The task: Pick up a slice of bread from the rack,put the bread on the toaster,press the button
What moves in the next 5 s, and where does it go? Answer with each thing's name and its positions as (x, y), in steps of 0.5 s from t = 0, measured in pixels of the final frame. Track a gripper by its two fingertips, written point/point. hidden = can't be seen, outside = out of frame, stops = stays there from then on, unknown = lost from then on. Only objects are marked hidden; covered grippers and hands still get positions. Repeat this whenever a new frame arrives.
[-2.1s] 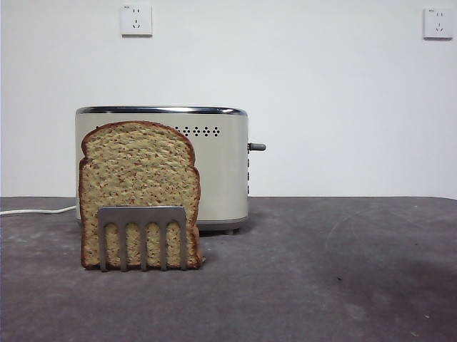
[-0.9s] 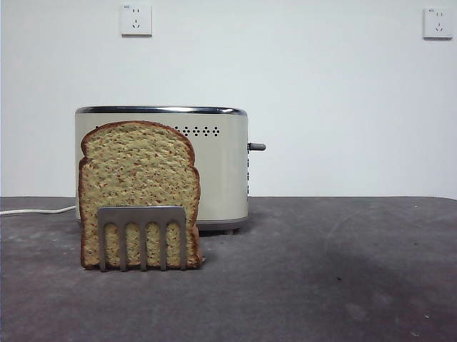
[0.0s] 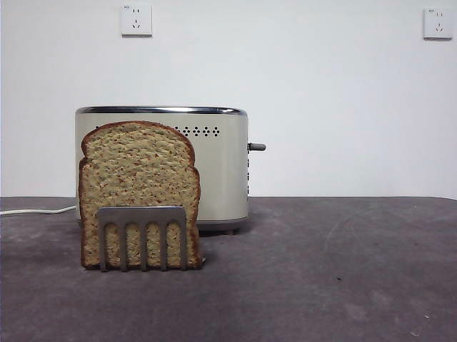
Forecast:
slice of bread: (139, 196) (139, 196) (139, 196) (139, 196) (139, 196) (139, 196) (139, 196) (139, 173) (146, 75) (151, 31) (155, 65)
left gripper: outside outside outside outside outside (152, 101)/(150, 87) (148, 148)/(156, 134) (151, 122)/(153, 117) (153, 42)/(155, 38) outside (157, 30)/(160, 28)

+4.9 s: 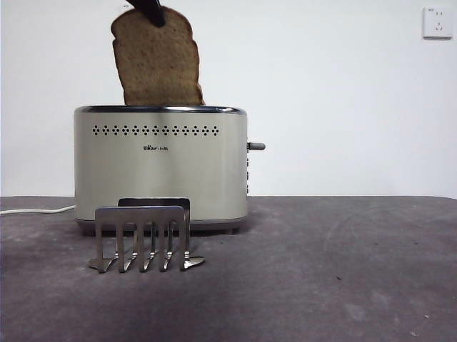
slice of bread: (157, 61) (151, 77) (154, 112) (158, 123) (159, 123) (159, 123) (159, 126) (159, 146) (159, 151) (159, 151) (159, 126)
gray toaster lever: (257, 147) (257, 147) (258, 148) (258, 149) (258, 149) (258, 149) (258, 152) (257, 170) (257, 179) (257, 180) (257, 154)
left gripper: (159, 26)/(162, 24) (152, 41)/(155, 39) (164, 69)/(167, 68) (150, 35)/(171, 34) outside outside outside outside outside outside outside
right gripper: outside outside outside outside (290, 59)/(293, 63) (274, 97)/(276, 101) (258, 135)/(260, 138) (254, 162)/(256, 165) (254, 171)/(256, 175) (254, 172)/(256, 175) (263, 113)/(266, 117)

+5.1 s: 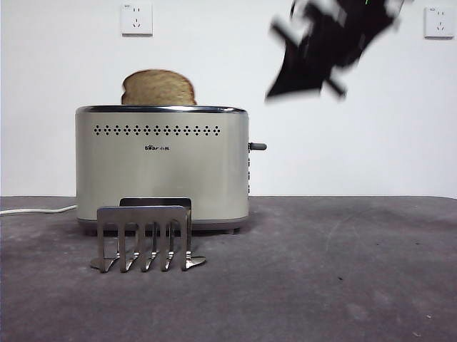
right gripper: (266, 95)/(268, 99) (303, 3)/(307, 6) outside outside outside outside outside outside outside outside outside

